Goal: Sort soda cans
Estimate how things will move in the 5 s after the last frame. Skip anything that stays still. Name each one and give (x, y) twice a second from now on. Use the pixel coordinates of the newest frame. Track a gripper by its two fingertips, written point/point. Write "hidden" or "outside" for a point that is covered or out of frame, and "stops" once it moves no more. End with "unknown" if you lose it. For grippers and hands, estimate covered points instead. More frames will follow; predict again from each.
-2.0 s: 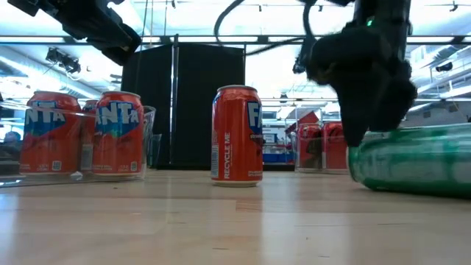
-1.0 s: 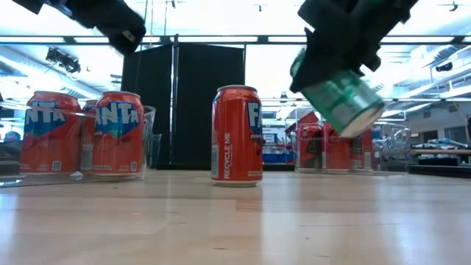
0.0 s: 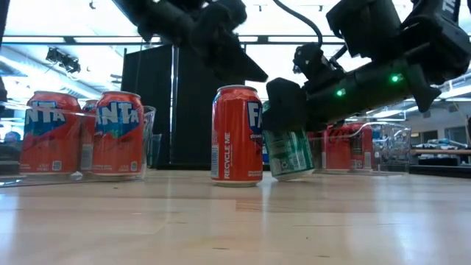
robot's left gripper: (265, 77)/(265, 77) (277, 99)/(277, 99) (279, 102)/(279, 102) (279, 90)/(279, 90) (250, 53)/(250, 53) (194, 51)/(194, 51) (182, 62)/(182, 62) (182, 62)/(182, 62) (182, 62)/(182, 62) (180, 66)/(180, 66) (177, 70)/(176, 70)
robot's right gripper: (255, 128)/(275, 129) (251, 125)/(270, 126) (244, 111)/(269, 119) (254, 81)/(273, 93) (264, 93)/(278, 104) (250, 78)/(264, 88) (294, 90)/(298, 96) (313, 152)/(313, 152) (281, 171)/(281, 171) (257, 159)/(257, 159) (248, 147)/(248, 147)

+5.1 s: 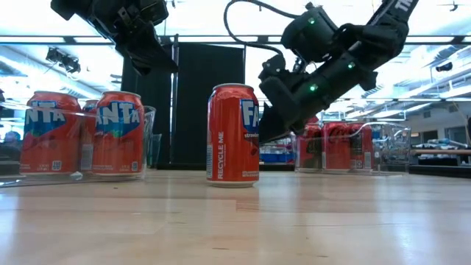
green Sprite can: hidden (210, 143) (210, 143) (210, 143) (210, 143) (212, 143) (204, 133) (183, 110) (163, 86) hidden hidden
robot's left gripper: (177, 70)/(177, 70) (184, 78)/(184, 78) (209, 91)/(209, 86) (209, 100)/(215, 92) (209, 109)/(217, 104) (214, 127)/(223, 123) (213, 138)/(226, 135) (215, 115)/(226, 111) (160, 84)/(175, 83) (131, 111)/(147, 116) (128, 127)/(145, 131)
robot's right gripper: (245, 145)/(245, 145) (226, 121)/(227, 121) (251, 88)/(251, 89) (258, 74)/(258, 75) (258, 75)/(259, 76) (258, 74)/(259, 75) (258, 74)/(259, 75) (258, 74)/(259, 75) (256, 71)/(257, 72) (254, 67)/(254, 68) (254, 67)/(254, 67)

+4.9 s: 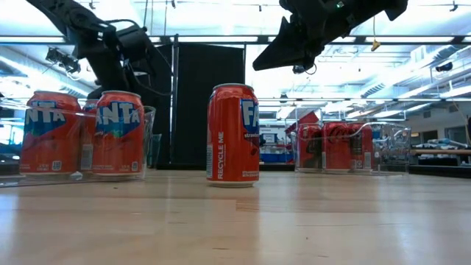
red Fanta can: (233, 135) (233, 135) (233, 135) (233, 135) (233, 135) (233, 135) (233, 135) (233, 135) (221, 119) (156, 46) (76, 41)
robot's left gripper: (130, 125)/(146, 129) (129, 132)/(145, 135) (131, 130)/(150, 133) (135, 123)/(153, 127) (127, 129)/(146, 135) (126, 123)/(143, 131) (147, 108)/(159, 111) (161, 83)/(161, 82) (154, 67)/(154, 66) (149, 52)/(149, 52) (145, 50)/(145, 50)
robot's right gripper: (254, 67)/(254, 67) (254, 67)/(254, 67) (254, 67)/(254, 67) (253, 65)/(254, 67) (250, 61)/(253, 64) (250, 60)/(253, 65) (243, 45)/(246, 57) (225, 73)/(233, 90) (221, 99)/(229, 111) outside/(167, 10) outside/(91, 16)

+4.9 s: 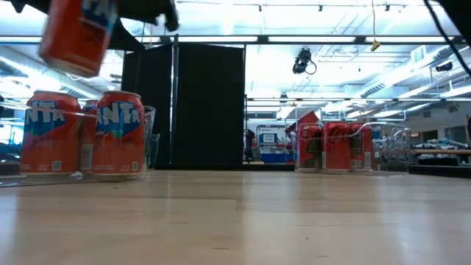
red Fanta can: (80, 26) (68, 93) (86, 121) (95, 126) (104, 131) (111, 135) (111, 135) (111, 135) (111, 135) (111, 135) (135, 136)
red Fanta can: (51, 135) (53, 135) (64, 135) (69, 136) (74, 136) (78, 136) (78, 136) (78, 136) (78, 136) (78, 136) (107, 139)
red Fanta can: (118, 135) (121, 136) (137, 137) (139, 138) (142, 138) (144, 138) (144, 138) (144, 138) (144, 138) (144, 138) (165, 140)
clear plastic bin: (70, 143) (71, 143) (78, 141) (80, 140) (82, 140) (84, 139) (84, 139) (84, 139) (84, 139) (84, 139) (107, 140)
robot's left gripper: (145, 50)/(145, 50) (144, 52)/(144, 51) (144, 52)/(144, 52) (144, 53)/(144, 52) (143, 53)/(144, 53) (143, 53)/(144, 53) (144, 41)/(144, 41) (120, 35)/(120, 35) (31, 5)/(31, 5) outside (37, 95)/(37, 95)
robot's right gripper: outside/(100, 6) (49, 54)/(82, 68) (72, 91)/(100, 97) (88, 111)/(113, 113) (89, 121)/(122, 123) (84, 96)/(116, 102) (128, 38)/(145, 44) (194, 74)/(194, 74) (218, 72)/(218, 72) stops

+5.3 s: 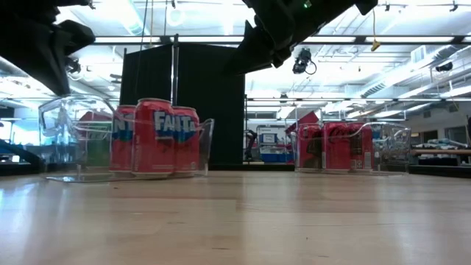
red Fanta can: (153, 138) (170, 140) (188, 142) (194, 143) (202, 144) (212, 145) (213, 146) (207, 146) (199, 146) stops
red Fanta can: (130, 141) (144, 142) (158, 144) (163, 144) (171, 145) (181, 146) (183, 146) (178, 146) (171, 146) stops
red Fanta can: (181, 141) (192, 143) (202, 144) (206, 145) (210, 146) (217, 147) (217, 147) (213, 147) (206, 147) stops
clear plastic bin: (124, 141) (141, 142) (158, 143) (165, 144) (175, 145) (185, 146) (187, 146) (183, 146) (177, 147) stops
robot's left gripper: (66, 96)/(66, 96) (135, 101)/(135, 101) (177, 87)/(177, 87) (146, 121)/(146, 121) (183, 136)/(183, 136) (233, 99)/(233, 99) (248, 126)/(248, 126) (239, 144)/(239, 144) (232, 144)/(232, 144) (240, 118)/(240, 118) (238, 82)/(238, 82)
robot's right gripper: (221, 76)/(221, 76) (229, 87)/(229, 87) (232, 86)/(232, 86) (235, 87)/(235, 87) (252, 97)/(252, 97) (262, 70)/(262, 70) (264, 66)/(264, 66) (270, 73)/(270, 73) (278, 76)/(278, 76) (344, 111)/(344, 111) (375, 97)/(375, 97)

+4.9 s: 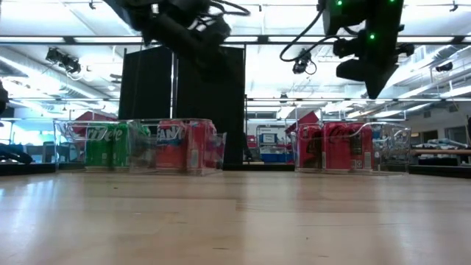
clear plastic bin: (351, 148) (351, 148) (347, 148) (313, 148) (283, 148) (269, 149) (256, 149) stops
red Coca-Cola can: (310, 147) (310, 147) (306, 147) (277, 148) (258, 148) hidden hidden hidden hidden hidden hidden
red Coca-Cola can: (336, 147) (336, 147) (332, 147) (297, 148) (268, 148) (257, 148) (246, 148) stops
red Coca-Cola can: (359, 147) (359, 147) (356, 147) (323, 148) (296, 148) (284, 148) (274, 148) stops
robot's left gripper: (243, 87)/(243, 87) (210, 55)/(210, 55) (199, 28)/(199, 28) (197, 35)/(197, 35) (189, 52)/(189, 52) (165, 82)/(165, 82) (164, 125)/(164, 125) (189, 145)/(189, 145) (198, 137)/(198, 137) (197, 85)/(197, 85) (196, 73)/(196, 73)
robot's right gripper: (373, 99)/(373, 99) (391, 102)/(391, 102) (408, 135)/(408, 135) (351, 139)/(351, 139) (313, 143)/(313, 143) (311, 140)/(311, 140) (284, 152)/(284, 152) (290, 135)/(290, 135) (286, 130)/(286, 130) (276, 102)/(276, 102) (314, 99)/(314, 99)

